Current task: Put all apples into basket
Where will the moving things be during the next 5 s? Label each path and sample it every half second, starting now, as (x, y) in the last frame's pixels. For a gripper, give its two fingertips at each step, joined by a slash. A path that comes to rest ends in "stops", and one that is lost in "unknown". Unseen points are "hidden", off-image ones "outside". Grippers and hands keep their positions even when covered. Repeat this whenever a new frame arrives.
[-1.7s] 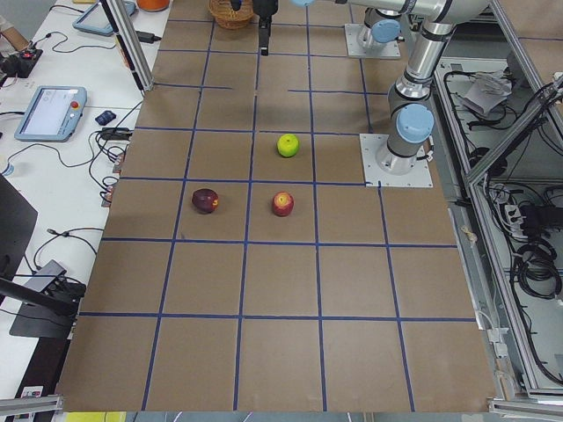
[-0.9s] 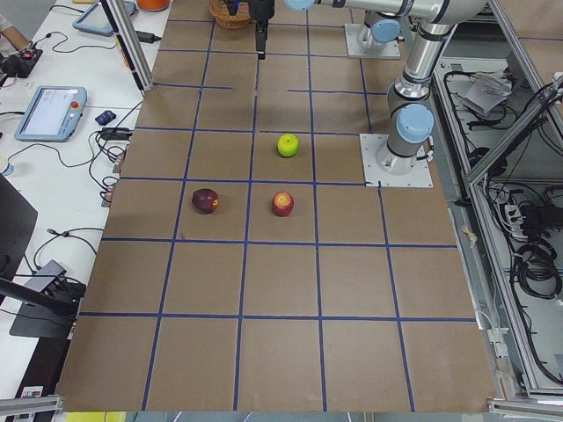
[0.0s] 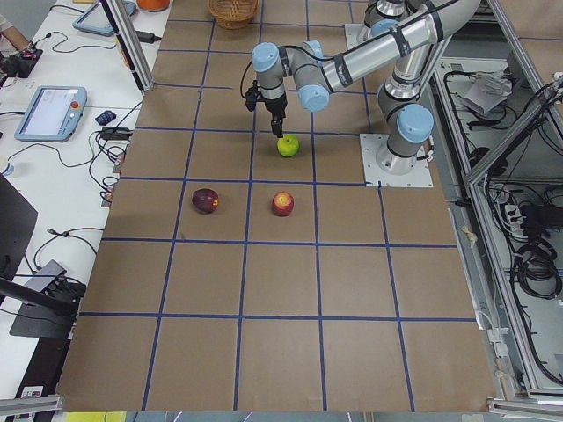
green apple: (288, 145) (288, 145) (288, 145) (285, 140) (265, 107) (254, 85) stops
robot's left gripper: (283, 140)/(285, 122) (285, 148)/(287, 130) (288, 155)/(290, 138) (285, 152)/(285, 136) (262, 116)/(260, 100) (254, 88)/(251, 73) (257, 91)/(255, 76) (256, 85)/(254, 70) (253, 86)/(253, 69) (263, 125)/(269, 108) (271, 183)/(277, 164)
robot's right gripper: outside outside outside outside outside outside outside outside (267, 6)/outside (255, 46)/(263, 35) (249, 71)/(258, 59)

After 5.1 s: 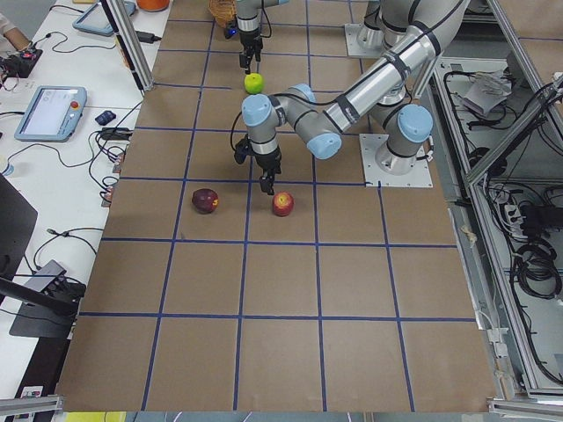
red-yellow apple: (282, 204) (283, 204) (284, 204) (276, 176) (265, 136) (253, 96) (250, 85) (253, 84) (257, 86) stops
robot's left gripper: (272, 195)/(278, 175) (277, 210)/(283, 190) (287, 217)/(292, 198) (279, 206)/(284, 189) (266, 158)/(268, 141) (257, 108)/(256, 94) (255, 95)/(252, 82) (262, 98)/(260, 86) (263, 96)/(261, 82) (255, 81)/(252, 65) (246, 92)/(243, 73)
robot's right gripper: (249, 76)/(258, 64) (249, 85)/(258, 73) (248, 91)/(258, 79) (249, 90)/(258, 79) (237, 46)/(248, 37) outside outside outside outside outside (229, 4)/outside

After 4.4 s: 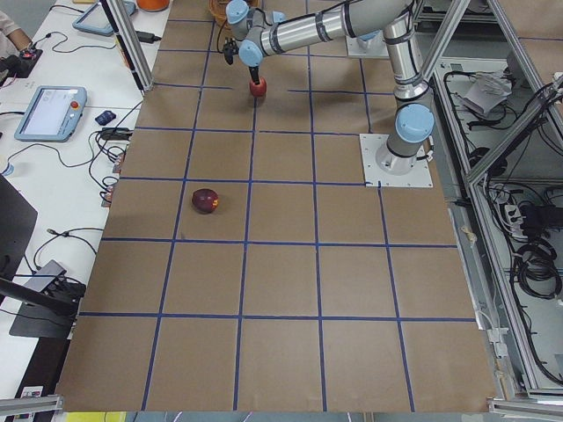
red-yellow apple: (258, 86) (258, 86) (258, 86) (258, 86) (258, 86) (258, 86) (258, 86) (258, 86) (249, 56) (238, 20) hidden
dark red apple: (205, 200) (205, 200) (205, 200) (205, 200) (205, 200) (205, 198) (206, 191) (207, 185) (217, 146) (229, 103) (250, 83)
robot's left gripper: (257, 83)/(254, 67) (248, 87)/(245, 68) (221, 143)/(225, 123) (207, 191)/(218, 173) (202, 204)/(216, 186) (201, 209)/(214, 191) (205, 212)/(217, 195) (207, 202)/(218, 188) (217, 168)/(224, 153) (232, 117)/(233, 104) (257, 91)/(256, 79)
robot's right gripper: outside (229, 3)/outside (231, 10)/outside (234, 39)/(240, 29) (247, 69)/(254, 57) (256, 84)/(262, 71) (257, 91)/(263, 78) (258, 94)/(263, 83) (252, 83)/(257, 73) (236, 33)/(244, 24) (238, 7)/outside

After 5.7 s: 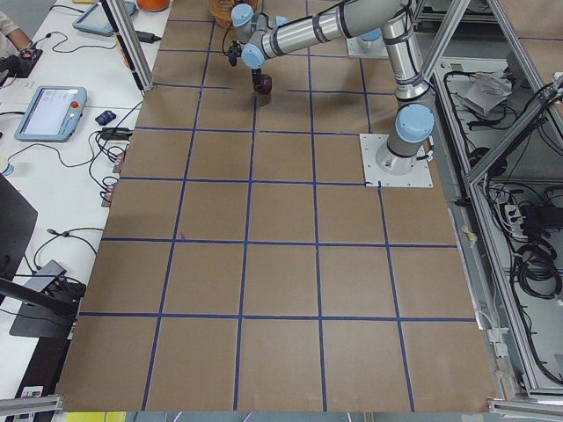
robot's left gripper: (260, 88)/(259, 73) (261, 65)/(258, 50) (274, 57)/(272, 40) (271, 67)/(273, 49) (265, 71)/(268, 53) stops
robot's right gripper: (242, 7)/outside (242, 11)/(245, 4) (242, 8)/outside (239, 5)/outside (239, 7)/outside outside (241, 4)/outside (238, 39)/(243, 28) (242, 72)/(247, 61) (250, 85)/(254, 74) (258, 91)/(262, 79)

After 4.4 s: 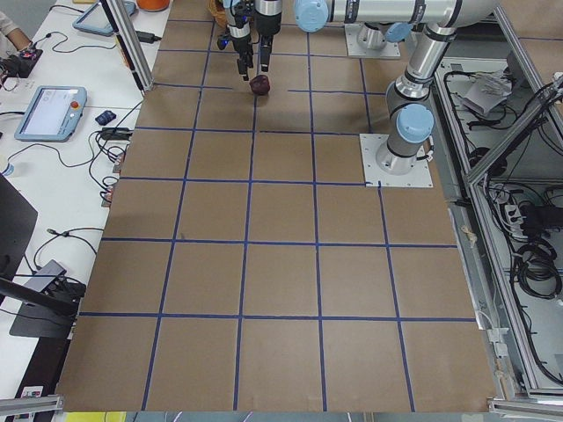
robot's right gripper: (249, 84)/(253, 73) (256, 91)/(261, 79) (260, 94)/(264, 83) (250, 82)/(255, 72) (231, 33)/(239, 25) (233, 5)/outside (235, 9)/outside (235, 15)/(238, 5) (235, 19)/(238, 8) (238, 5)/outside outside

